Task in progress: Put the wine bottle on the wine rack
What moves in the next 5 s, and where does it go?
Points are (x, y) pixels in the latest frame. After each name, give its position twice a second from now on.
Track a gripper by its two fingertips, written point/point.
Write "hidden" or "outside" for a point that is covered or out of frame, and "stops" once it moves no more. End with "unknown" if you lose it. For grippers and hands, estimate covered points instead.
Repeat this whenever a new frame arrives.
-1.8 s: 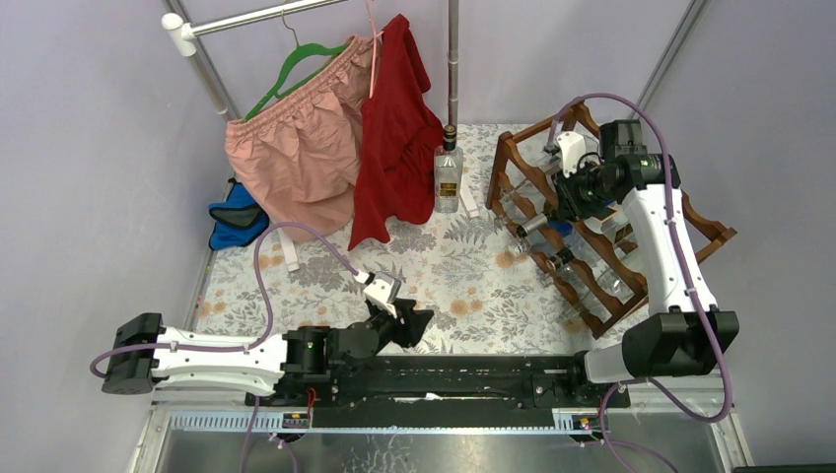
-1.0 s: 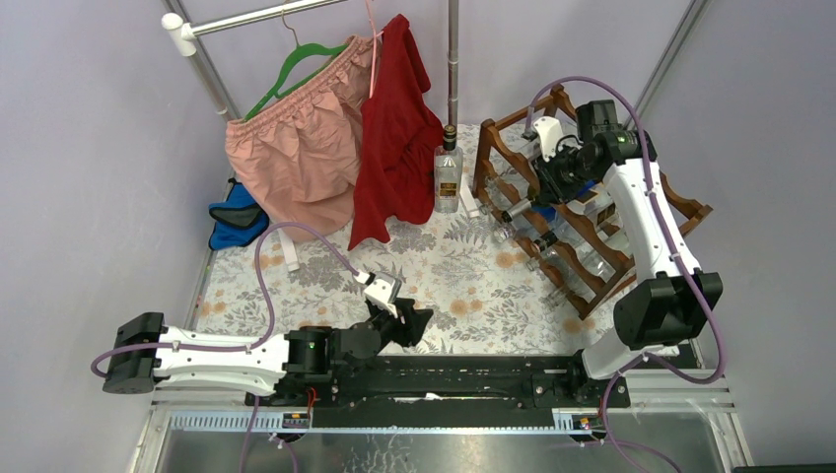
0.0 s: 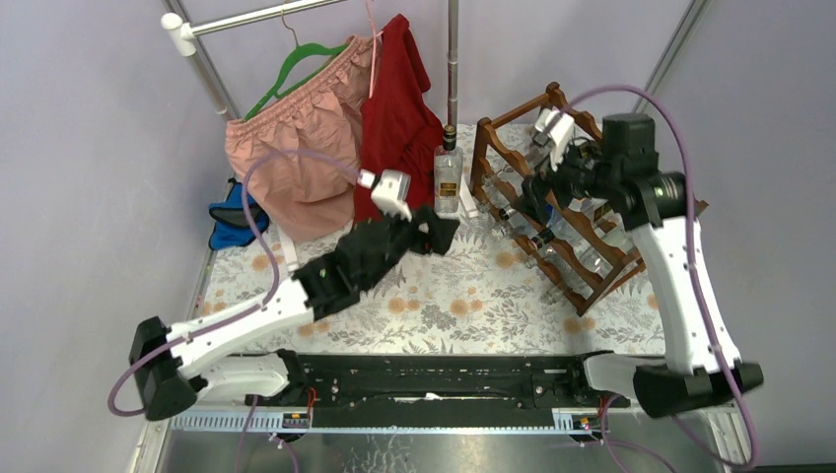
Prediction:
clear glass bottle with black and gold label: (448, 175) (448, 175) (448, 175) (447, 176) (438, 193) (430, 261) (441, 318) (450, 318) (452, 319) (458, 305) (470, 313)
robot's left gripper: (431, 215)/(462, 222) (438, 156)/(469, 160) (435, 138)/(463, 143) (440, 140)/(455, 143) (438, 153)/(450, 157) (425, 220)/(434, 228) (427, 284)/(430, 295) (434, 280)/(437, 291) (435, 278)/(438, 288) (412, 273)/(424, 301) (416, 308)/(427, 325)
robot's right gripper: (512, 204)/(535, 169) (512, 247)/(533, 210) (511, 246)/(531, 211) (511, 250)/(529, 215) (511, 253)/(528, 217) (501, 278)/(505, 238) (467, 318)/(460, 281) (457, 334)/(449, 303) (454, 339)/(447, 315) (467, 326)/(463, 301) (487, 329)/(480, 303)

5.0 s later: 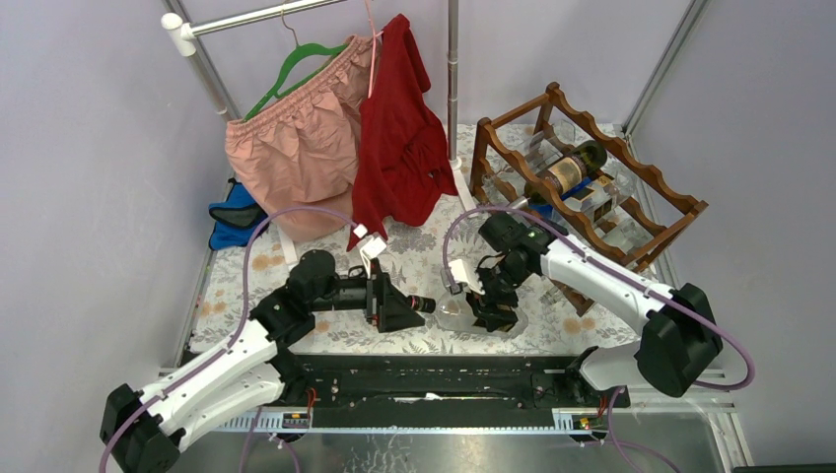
clear glass bottle with black and gold label: (470, 314) (473, 319) (469, 318) (466, 318) (465, 318) (465, 318) (466, 319) (470, 320) (476, 319) (484, 318) (506, 305)
robot's left gripper: (417, 309)/(427, 325) (427, 324)/(434, 329) (429, 341)/(435, 342) (429, 356)/(435, 355) (429, 355)/(435, 354) (431, 354)/(435, 354) (429, 357)/(432, 356) (426, 361)/(429, 359) (430, 358)/(433, 355) (442, 350)/(444, 347) (469, 336)/(470, 332)
robot's right gripper: (488, 329)/(480, 303) (485, 332)/(475, 306) (486, 328)/(474, 302) (486, 325)/(472, 299) (487, 323)/(473, 296) (486, 323)/(473, 296) (484, 329)/(471, 302) (470, 331)/(454, 291) (468, 315)/(456, 273) (485, 252)/(490, 201) (493, 237)/(506, 190)

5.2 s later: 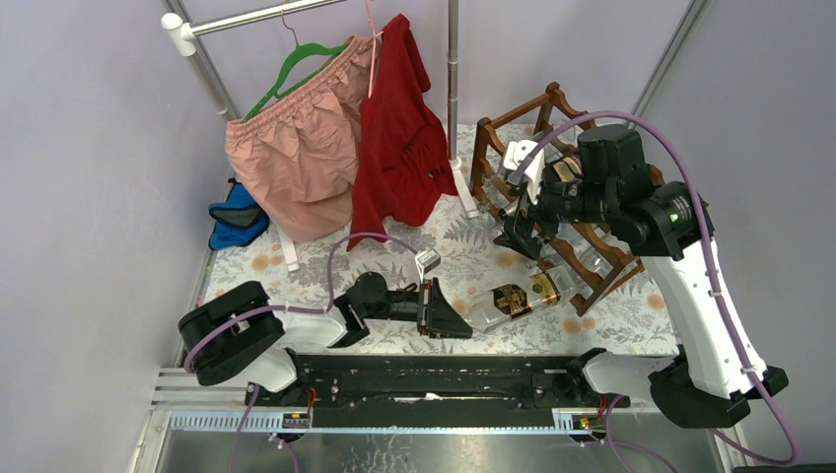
clear glass bottle with black and gold label: (513, 301) (532, 282) (538, 278) (543, 278) (545, 278) (549, 275) (556, 269) (568, 263) (580, 259) (589, 257) (598, 253)
robot's left gripper: (475, 335)/(476, 331) (491, 322)/(493, 318) (498, 319)/(500, 315) (503, 318)/(506, 314) (505, 319)/(508, 315) (506, 316)/(508, 312) (515, 310)/(517, 306) (529, 299)/(532, 295) (543, 293)/(546, 289) (556, 292)/(559, 288) (569, 282)/(572, 279)
robot's right gripper: (495, 238)/(509, 192) (499, 242)/(514, 196) (501, 245)/(516, 198) (502, 245)/(518, 198) (503, 247)/(518, 200) (503, 248)/(519, 201) (503, 249)/(519, 202) (503, 250)/(518, 203) (492, 248)/(505, 204) (481, 242)/(495, 201) (477, 240)/(492, 201)

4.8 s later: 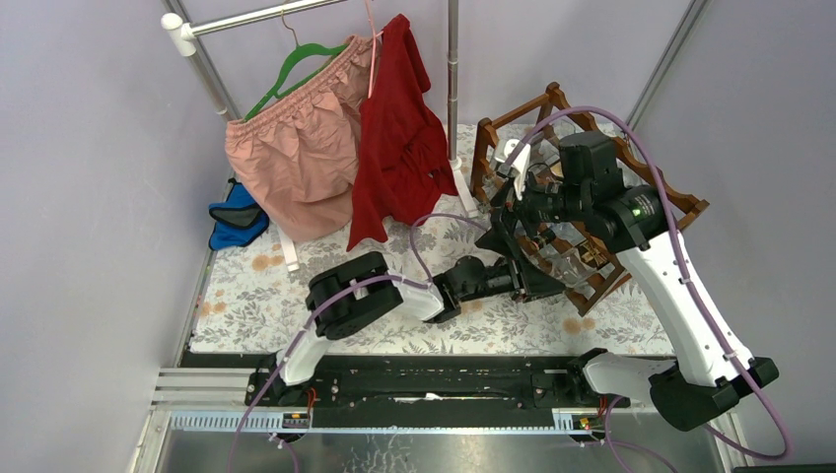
clear glass bottle with black and gold label: (594, 255) (604, 251) (612, 248) (614, 247) (614, 247) (614, 247) (614, 247) (614, 247) (614, 247) hidden hidden
robot's left gripper: (562, 286)/(566, 282) (574, 277)/(578, 273) (582, 270)/(586, 266) (584, 264)/(588, 260) (582, 264)/(586, 260) (584, 266)/(588, 262) (588, 268)/(592, 264) (592, 266)/(596, 262) (594, 263)/(600, 260) (597, 261)/(606, 260) (596, 261)/(606, 262)
robot's right gripper: (477, 241)/(491, 202) (484, 236)/(501, 195) (484, 231)/(503, 190) (484, 229)/(502, 187) (483, 230)/(501, 188) (483, 231)/(502, 189) (484, 232)/(503, 190) (485, 233)/(503, 191) (488, 234)/(507, 191) stops

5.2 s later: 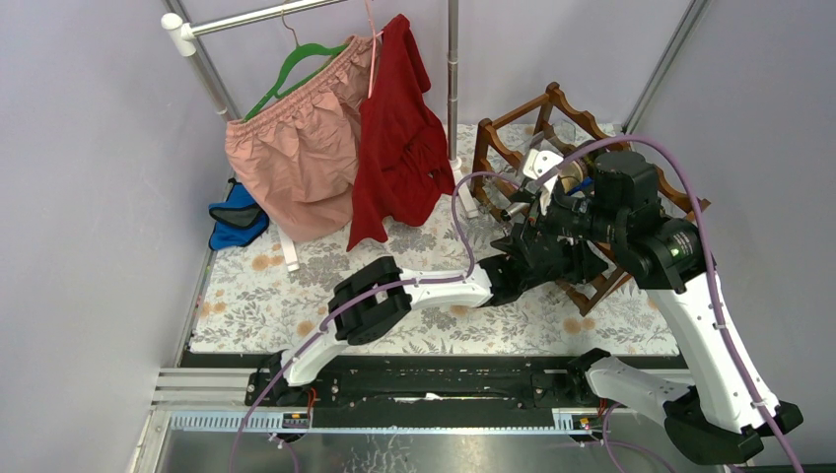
robot's left gripper: (596, 260)/(607, 262) (598, 256)/(609, 259) (596, 255)/(608, 259) (589, 254)/(605, 260) (583, 251)/(604, 261) (573, 248)/(599, 260) (508, 257)/(540, 281) (364, 186)/(402, 210) (319, 187)/(356, 214) (331, 190)/(369, 218) (334, 193)/(372, 220)
robot's right gripper: (492, 240)/(510, 197) (498, 241)/(518, 196) (499, 241)/(520, 196) (499, 241)/(519, 196) (499, 243)/(519, 198) (502, 248)/(522, 201) (526, 261)/(547, 206) (540, 222)/(574, 174) (562, 168)/(610, 138) (561, 174)/(608, 141) (559, 177)/(605, 145)

